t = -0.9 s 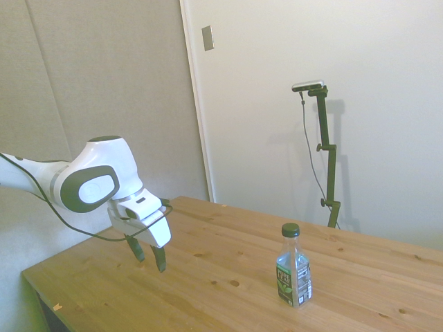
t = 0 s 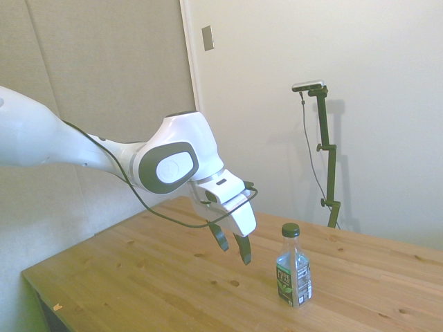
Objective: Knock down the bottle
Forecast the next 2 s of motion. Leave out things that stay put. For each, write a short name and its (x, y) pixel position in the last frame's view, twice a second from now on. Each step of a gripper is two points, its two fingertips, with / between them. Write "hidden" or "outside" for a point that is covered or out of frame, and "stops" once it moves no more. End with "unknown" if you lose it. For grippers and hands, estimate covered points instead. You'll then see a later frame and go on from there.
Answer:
gripper: (244, 259)/(224, 248) (264, 262)/(244, 252) (273, 258)/(259, 251) (280, 250)/(275, 248) (299, 227)/(299, 227)

